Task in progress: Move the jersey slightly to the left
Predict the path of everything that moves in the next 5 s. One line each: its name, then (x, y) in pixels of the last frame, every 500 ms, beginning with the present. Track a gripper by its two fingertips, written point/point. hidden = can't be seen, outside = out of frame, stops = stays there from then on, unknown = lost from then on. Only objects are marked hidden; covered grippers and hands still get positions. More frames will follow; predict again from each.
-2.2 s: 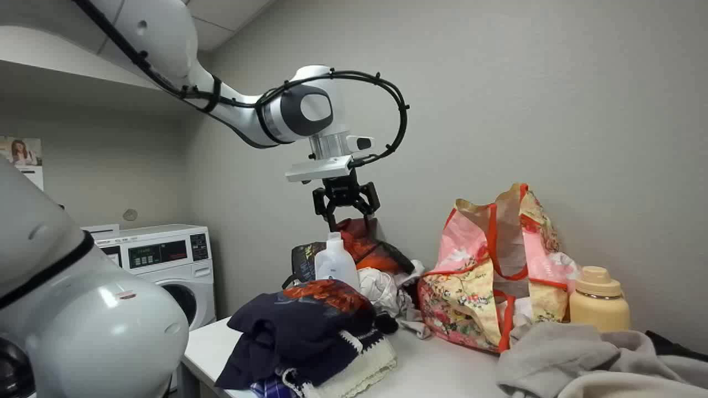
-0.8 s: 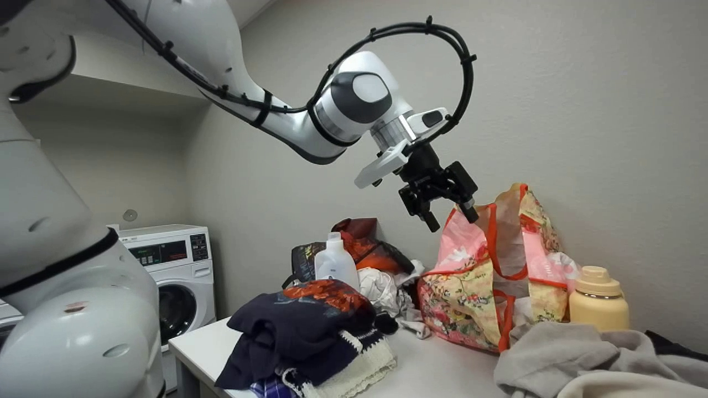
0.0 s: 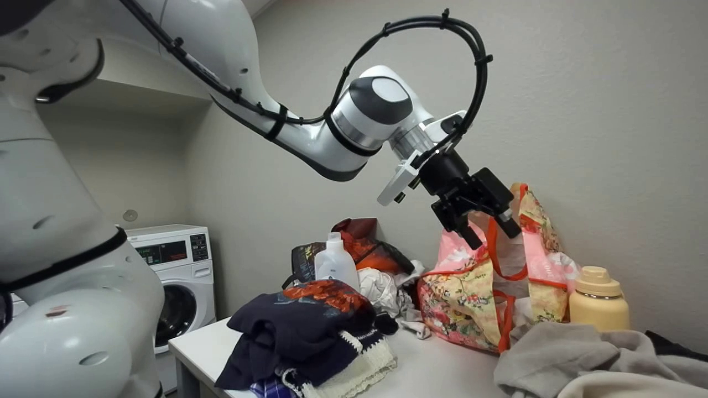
cream jersey: (633, 387) (633, 387) (633, 387) (633, 387) (633, 387) (632, 383) (626, 364) (618, 337) (590, 280) (534, 257) (491, 282)
gripper: (517, 234)/(480, 246) (582, 279)/(541, 288) (662, 383)/(607, 368) outside outside outside outside (625, 297)/(621, 297) (537, 176)/(535, 177) (471, 137)/(470, 138) (431, 178)/(429, 179)

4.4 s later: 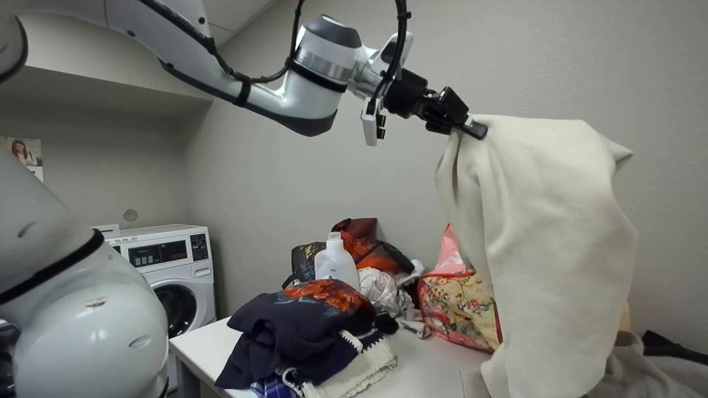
cream jersey: (542, 252) (499, 277) (461, 304) (449, 340) (451, 356) (478, 365) (546, 367) (566, 369) (519, 356) (478, 341) (478, 286)
gripper: (482, 134)/(481, 136) (437, 170)/(434, 170) (415, 219)/(412, 219) (423, 279)/(420, 277) (438, 324)/(435, 323) (513, 348)/(510, 347) (611, 367)/(607, 365) (616, 365)/(614, 364) (494, 299)/(492, 298) (450, 272)/(447, 272) (436, 184)/(434, 184)

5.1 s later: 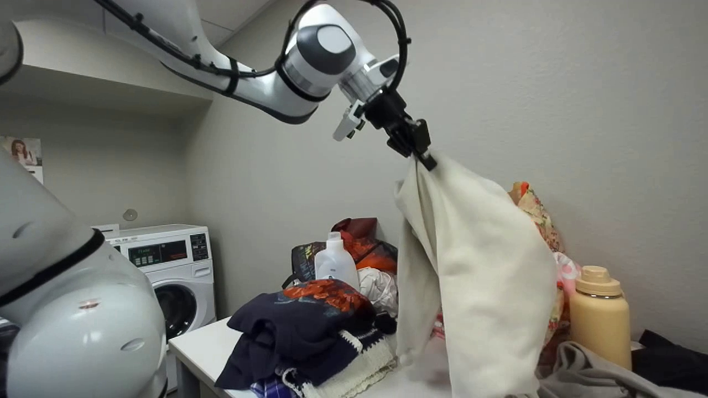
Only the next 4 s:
cream jersey: (478, 279) (480, 303) (483, 327) (477, 346) (454, 355) (441, 360) stops
gripper: (434, 170)/(431, 171) (435, 111)/(433, 111) (475, 221)/(473, 222) (453, 295)/(450, 295) (423, 335)/(421, 334) (390, 344)/(388, 342) (416, 325)/(403, 321) (423, 272)/(398, 269) (434, 206)/(407, 209)

